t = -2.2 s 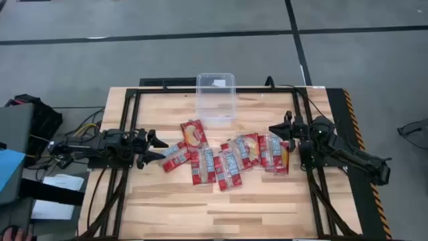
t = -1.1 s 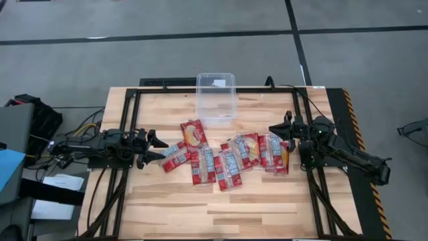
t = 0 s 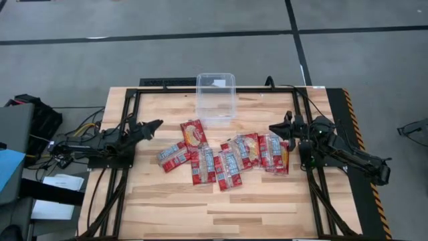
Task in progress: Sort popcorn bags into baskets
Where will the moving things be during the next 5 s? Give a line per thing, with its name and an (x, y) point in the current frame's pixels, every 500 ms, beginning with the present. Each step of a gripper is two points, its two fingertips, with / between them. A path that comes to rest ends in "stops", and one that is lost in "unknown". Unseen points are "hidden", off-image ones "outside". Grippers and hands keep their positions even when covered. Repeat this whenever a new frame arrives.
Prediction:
red popcorn bag: (237, 155) (237, 155) (237, 155) (237, 155) (237, 155) (238, 152) (239, 148) (234, 117) (224, 82) (211, 93) (216, 95)
robot's left gripper: (159, 119)/(162, 121) (158, 118)/(159, 117) (150, 106)/(144, 104) (153, 110)/(147, 109) (158, 114)/(154, 114) (159, 115)/(156, 115) (160, 117)/(158, 117) (161, 118)/(159, 117) (162, 120)/(161, 119) (163, 122)/(162, 121) (163, 123)/(163, 122)
robot's right gripper: (269, 128)/(269, 126) (270, 120)/(270, 119) (278, 115)/(279, 114) (249, 142)/(254, 135) (238, 156)/(247, 149) (238, 156)/(241, 154) (240, 144)/(241, 144) (240, 115)/(240, 115) (228, 82)/(228, 82) (215, 91)/(216, 91) (219, 92)/(220, 92)

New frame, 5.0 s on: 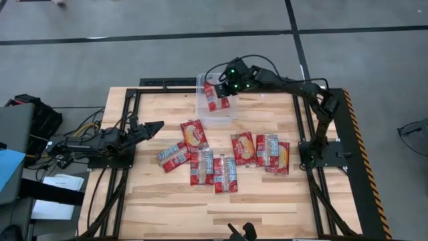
red popcorn bag: (216, 95) (219, 107) (219, 107) (218, 107) (218, 107) (218, 107) (218, 107) (218, 107) (218, 107) (218, 107) hidden
red popcorn bag: (243, 149) (243, 149) (243, 149) (243, 149) (244, 148) (245, 149) (240, 135) (228, 106) (220, 101) (216, 101) (217, 105)
robot's right gripper: (219, 92)/(220, 92) (221, 84)/(227, 83) (248, 126)/(253, 122) (245, 147)/(256, 142) (243, 149)/(253, 146) (249, 147)/(250, 147) (248, 141)/(248, 141) (232, 95)/(232, 95) (220, 93)/(221, 93) (219, 95)/(222, 94) (227, 94)/(234, 89)

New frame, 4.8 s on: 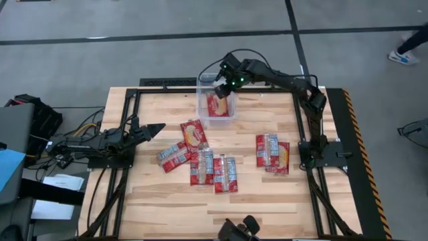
red popcorn bag: (267, 151) (267, 151) (267, 151) (267, 150) (263, 149) (259, 148) (243, 122) (227, 95) (217, 100) (215, 103) (215, 103)
robot's right gripper: (220, 94)/(226, 91) (250, 102)/(257, 96) (266, 138)/(278, 135) (267, 141)/(279, 139) (264, 142)/(270, 141) (265, 137)/(265, 137) (261, 114)/(261, 114) (232, 81)/(232, 81) (220, 86)/(221, 86) (218, 88)/(222, 87) (255, 101)/(262, 97)

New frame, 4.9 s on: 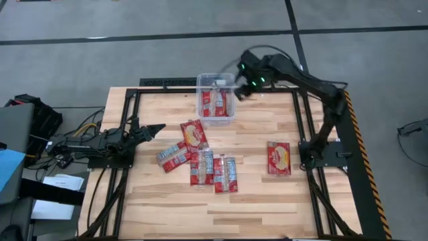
red popcorn bag: (279, 159) (279, 159) (279, 159) (278, 158) (273, 158) (269, 158) (262, 153) (247, 131) (233, 100) (225, 100) (217, 100)
robot's right gripper: (243, 94)/(250, 90) (267, 139)/(278, 136) (277, 155)/(290, 155) (278, 158)/(291, 159) (268, 160)/(279, 162) (274, 161)/(275, 161) (267, 155)/(267, 155) (254, 133)/(254, 133) (235, 92)/(235, 92) (216, 89)/(216, 89) (217, 93)/(220, 93)

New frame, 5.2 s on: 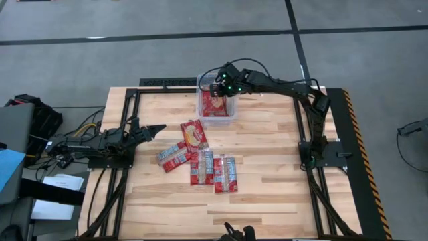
red popcorn bag: (225, 175) (225, 175) (225, 175) (224, 175) (224, 175) (224, 169) (222, 149) (219, 108) (216, 100) (216, 103) (216, 103)
robot's right gripper: (216, 92)/(222, 92) (233, 119)/(240, 115) (228, 169)/(239, 163) (227, 173)/(239, 168) (229, 173)/(234, 172) (232, 167)/(232, 167) (231, 145)/(231, 145) (227, 87)/(228, 86) (221, 94)/(222, 94) (216, 86)/(221, 84) (226, 119)/(231, 114)

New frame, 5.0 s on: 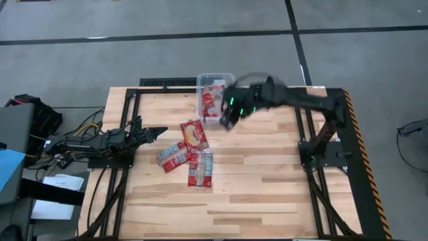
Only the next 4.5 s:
robot's left gripper: (165, 127)/(167, 127) (168, 133)/(169, 133) (168, 134)/(169, 134) (169, 135)/(169, 135) (169, 135)/(169, 135) (170, 148)/(170, 149) (168, 168)/(170, 172) (176, 177)/(182, 180) (181, 180)/(187, 183) (183, 179)/(189, 182)
robot's right gripper: (226, 119)/(231, 114) (207, 160)/(218, 152) (200, 166)/(211, 162) (203, 166)/(206, 165) (200, 159)/(200, 159) (205, 163)/(211, 158) (206, 177)/(216, 169) (203, 180)/(213, 172) (207, 167)/(217, 157) (259, 135)/(269, 127)

